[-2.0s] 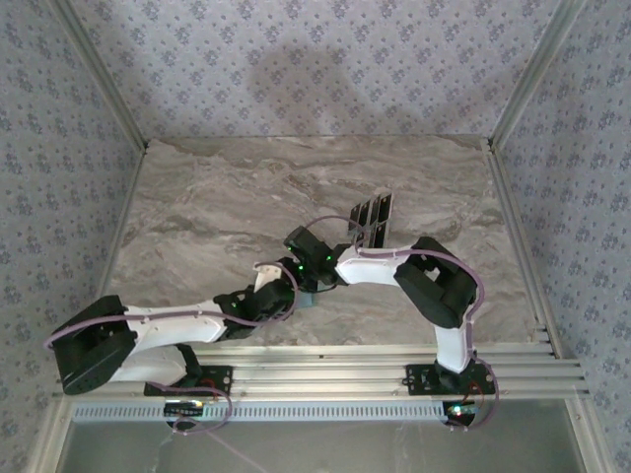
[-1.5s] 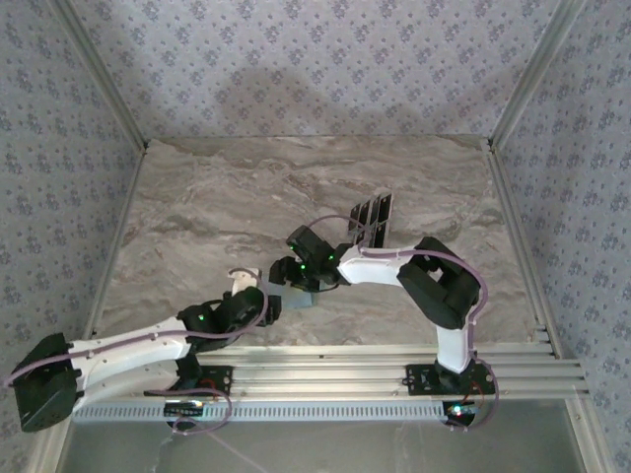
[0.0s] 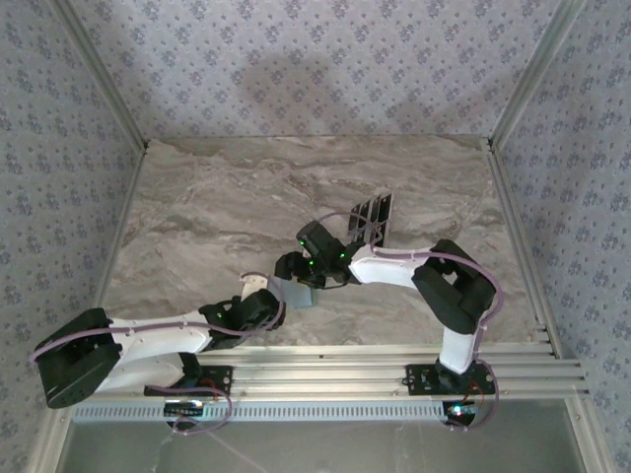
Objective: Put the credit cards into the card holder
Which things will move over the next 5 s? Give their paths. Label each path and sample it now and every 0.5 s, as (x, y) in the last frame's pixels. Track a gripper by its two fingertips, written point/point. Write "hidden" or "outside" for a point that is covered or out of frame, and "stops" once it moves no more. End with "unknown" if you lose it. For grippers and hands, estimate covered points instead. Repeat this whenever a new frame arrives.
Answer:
black credit card: (358, 239) (358, 239) (358, 239) (358, 239) (358, 239) (358, 239) hidden hidden hidden (370, 245) (370, 245)
black credit card: (364, 238) (364, 238) (364, 238) (364, 238) (364, 238) (364, 238) hidden hidden hidden (380, 240) (380, 240)
robot's left gripper: (252, 301)/(278, 304) (251, 301)/(276, 303) (249, 300)/(274, 302) (237, 296)/(261, 295) (228, 301)/(253, 299) (227, 302)/(251, 299) (226, 299)/(255, 296) (232, 280)/(268, 275) (239, 279)/(274, 276) (238, 275)/(273, 271) (236, 275)/(271, 271)
robot's right gripper: (278, 274)/(296, 279) (288, 281)/(305, 286) (281, 282)/(299, 287) (266, 280)/(284, 284) (244, 286)/(263, 290) (216, 267)/(235, 269) (282, 245)/(302, 249) (317, 264)/(337, 267) (345, 262)/(365, 266) (356, 237)/(375, 239) (366, 240)/(377, 239)

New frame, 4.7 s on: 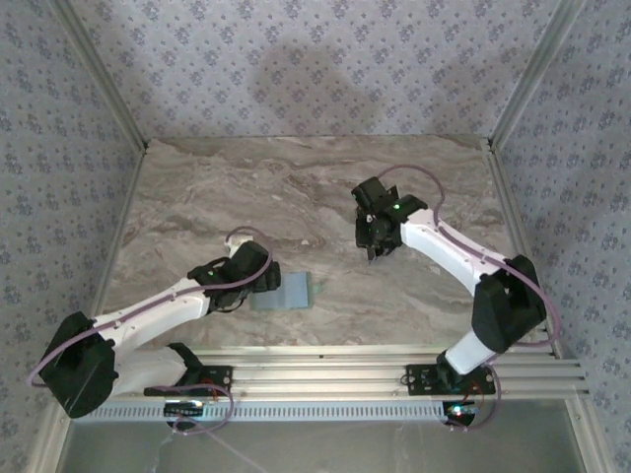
black credit card: (370, 245) (370, 245) (370, 245) (370, 245) (369, 243) (345, 237) (307, 267) (287, 287) (295, 289) stops
robot's left gripper: (236, 275)/(271, 271) (237, 275)/(272, 271) (237, 275)/(272, 271) (238, 276)/(273, 272) (238, 277)/(273, 273) (232, 284)/(267, 281) (221, 292)/(256, 287) (220, 292)/(256, 286) (221, 292)/(256, 286) (235, 287)/(270, 283) (237, 291)/(272, 289)
robot's right gripper: (364, 239)/(377, 239) (366, 241)/(377, 240) (367, 245)/(375, 244) (369, 245)/(373, 245) (368, 243)/(368, 243) (343, 234)/(343, 234) (294, 273)/(294, 273) (289, 287)/(289, 287) (300, 289)/(300, 289) (309, 284)/(310, 284) (304, 283)/(304, 283)

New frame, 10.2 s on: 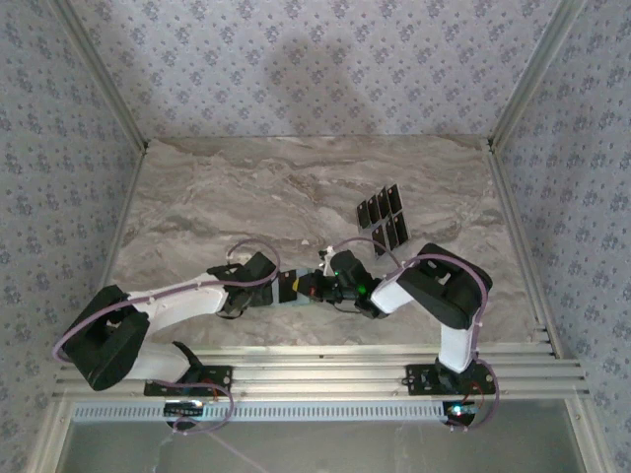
black credit card: (288, 286) (285, 286) (281, 287) (280, 288) (280, 288) (277, 288) (273, 288) (270, 288) (270, 288) (280, 288) (280, 288)
robot's left gripper: (226, 295)/(260, 291) (226, 295)/(260, 291) (226, 294)/(260, 290) (216, 286)/(251, 280) (205, 299)/(240, 291) (207, 304)/(242, 295) (208, 304)/(242, 295) (208, 304)/(242, 295) (208, 303)/(242, 294) (216, 291)/(250, 284) (222, 288)/(257, 282)
robot's right gripper: (295, 286)/(295, 286) (293, 287)/(293, 287) (287, 286)/(287, 287) (283, 280)/(297, 284) (292, 281)/(293, 281) (290, 284)/(291, 284) (280, 285)/(282, 284) (274, 286)/(277, 286) (292, 287)/(297, 287) (303, 286)/(309, 286) (303, 275)/(315, 273)

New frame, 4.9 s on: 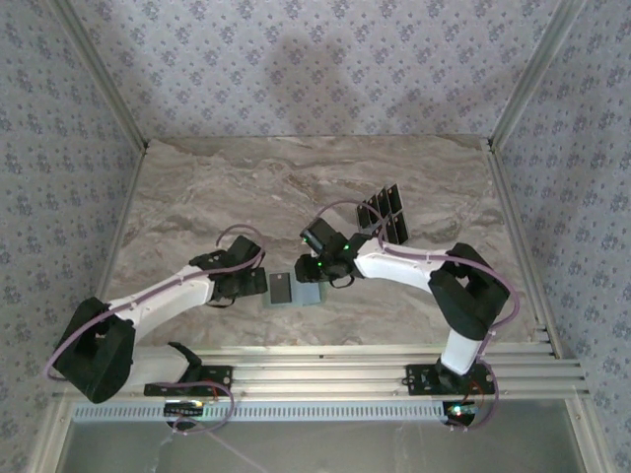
robot's left gripper: (221, 288)/(256, 282) (224, 286)/(259, 280) (233, 287)/(268, 283) (249, 294)/(283, 294) (259, 288)/(293, 291) (260, 288)/(294, 293) (257, 291)/(291, 296) (257, 291)/(291, 296) (256, 292)/(290, 296) (246, 284)/(281, 286) (230, 284)/(266, 280)
robot's right gripper: (301, 274)/(313, 273) (302, 281)/(316, 279) (292, 279)/(306, 279) (288, 278)/(303, 278) (288, 277)/(303, 278) (288, 277)/(302, 279) (292, 273)/(307, 275) (295, 279)/(310, 281) (291, 279)/(306, 282) (286, 279)/(301, 282) (269, 279)/(285, 281)

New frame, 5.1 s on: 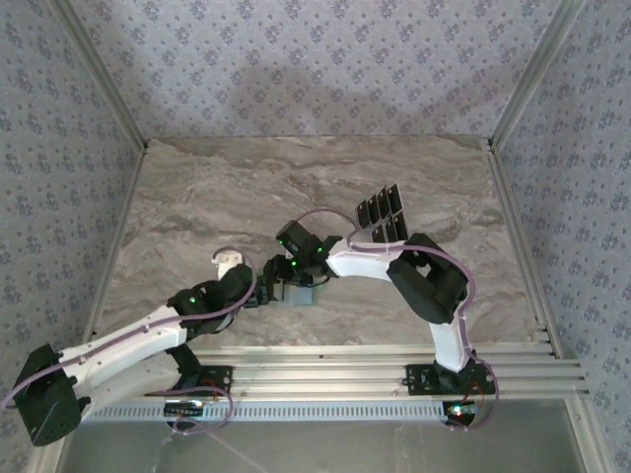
black credit card: (380, 240) (380, 240) hidden (380, 240) (380, 240) (380, 240) (380, 240) (379, 239) (378, 236) (370, 236) (344, 242)
robot's right gripper: (268, 279)/(284, 281) (263, 280)/(280, 282) (274, 261)/(291, 262) (351, 230)/(365, 228) (375, 239)/(387, 235) (376, 238)/(385, 236) (376, 239)/(382, 238) (376, 236)/(382, 235) (377, 236)/(378, 236) (377, 227)/(378, 227) (328, 252)/(328, 252)

